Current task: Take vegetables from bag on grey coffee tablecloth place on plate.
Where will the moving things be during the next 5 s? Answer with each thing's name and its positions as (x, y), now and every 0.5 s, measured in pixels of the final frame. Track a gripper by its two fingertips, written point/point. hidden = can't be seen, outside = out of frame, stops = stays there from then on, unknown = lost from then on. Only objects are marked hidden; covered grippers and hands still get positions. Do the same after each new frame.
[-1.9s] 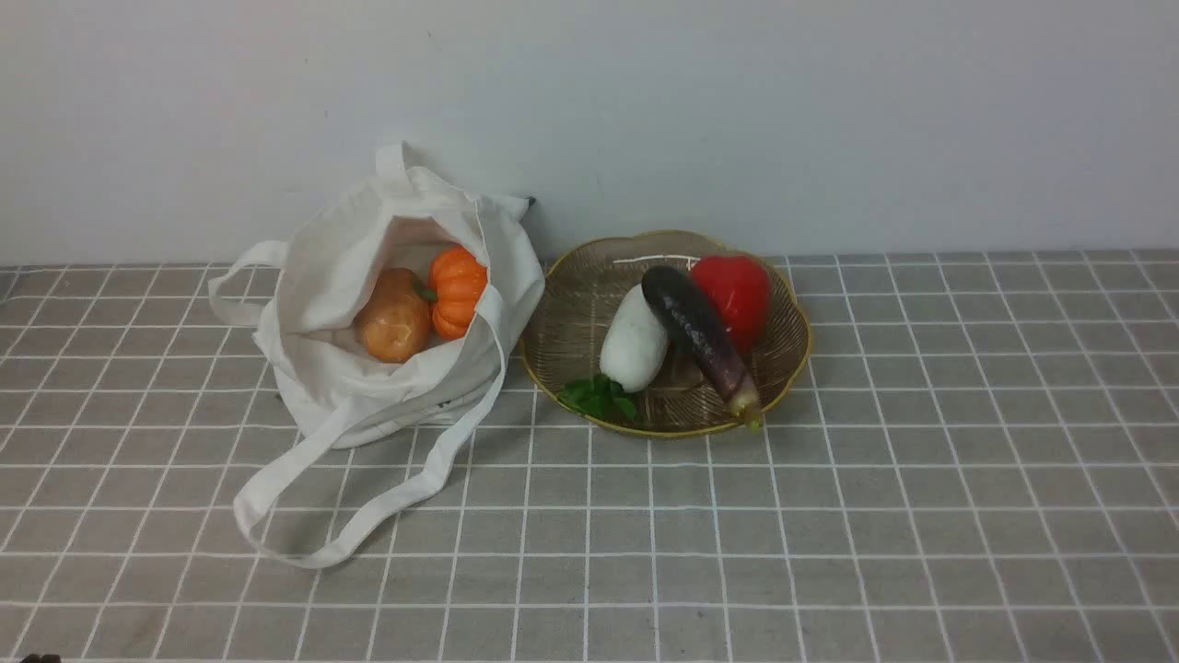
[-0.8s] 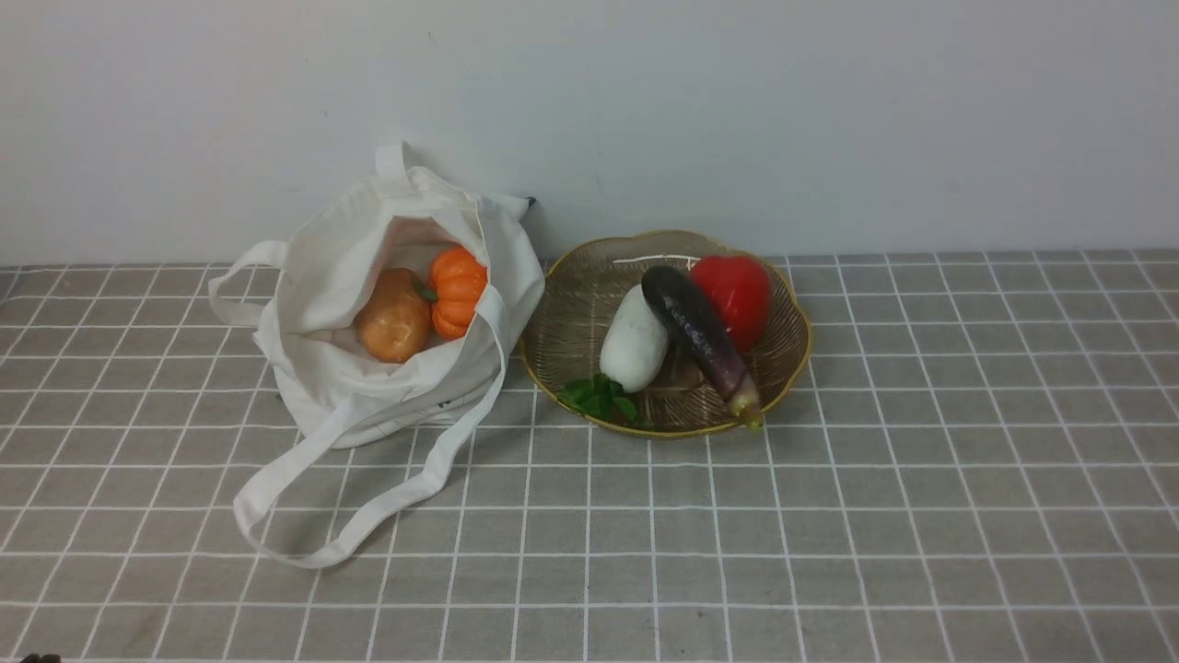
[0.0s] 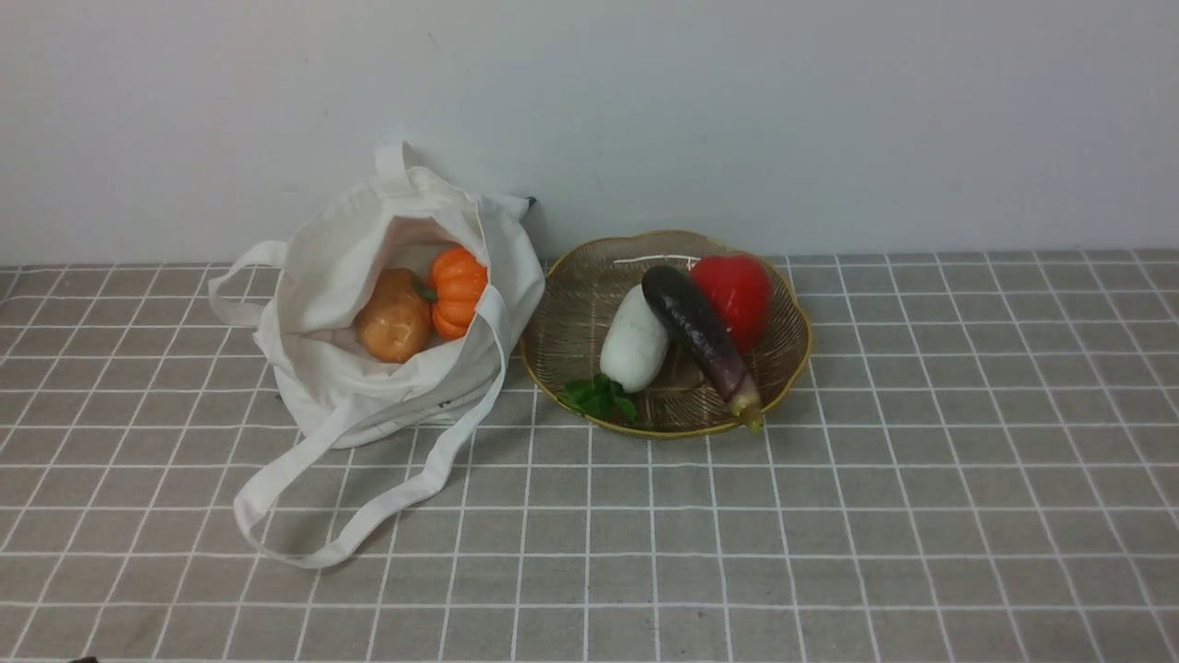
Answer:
brown potato: (394, 315) (394, 315) (394, 315) (394, 315) (394, 315) (393, 315) (390, 315) (372, 319) (339, 306) (661, 328) (681, 337)
small orange pumpkin: (461, 293) (461, 293) (461, 293) (461, 293) (461, 293) (458, 292) (455, 291) (444, 309) stops
purple eggplant: (698, 337) (698, 337) (698, 337) (698, 337) (698, 337) (698, 337) (698, 337) (698, 337) (698, 337) (698, 337) (669, 326)
robot's left gripper: outside (187, 643)/(187, 642) (234, 512)/(234, 512) (388, 351)/(390, 350) (401, 326)/(443, 324) (367, 296)/(429, 298) (377, 305)/(432, 305) (359, 304)/(419, 304) (329, 292)/(398, 293) (628, 303)/(693, 311) (722, 372)/(784, 384)

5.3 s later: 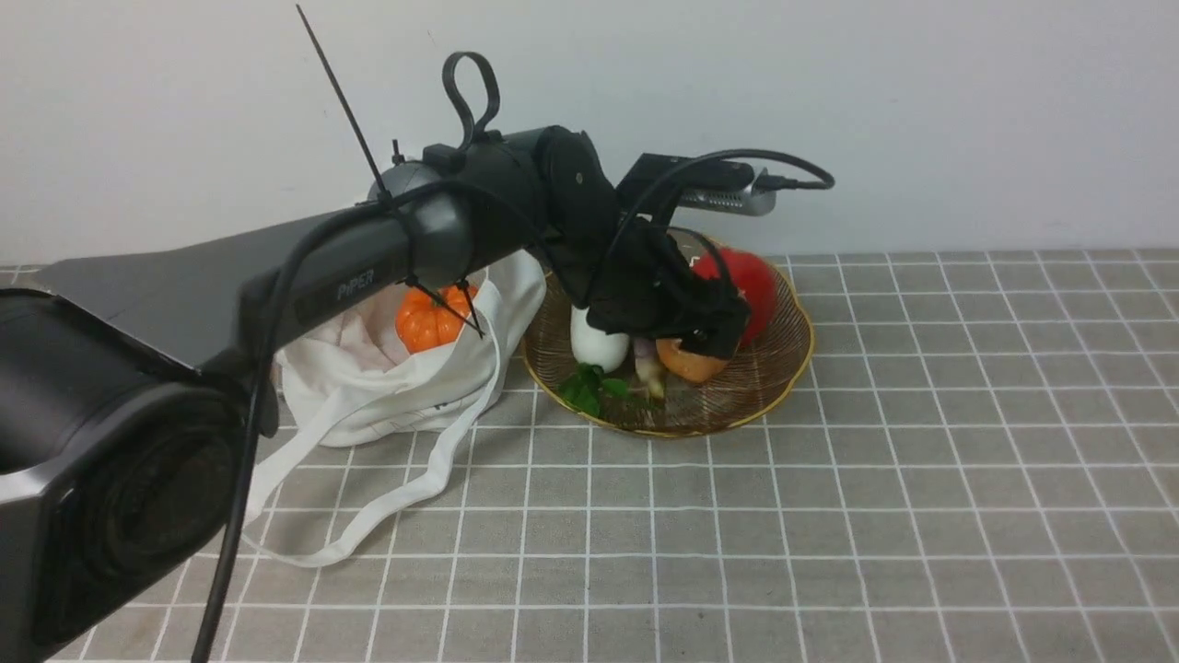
brown potato: (693, 343) (693, 348) (706, 380) stops
robot's left gripper: (686, 321)/(745, 333) (682, 323)/(745, 337) (666, 183)/(739, 206) outside (287, 404)/(287, 404) (308, 560)/(308, 560) (288, 585)/(288, 585) (70, 638)/(70, 638) outside stops

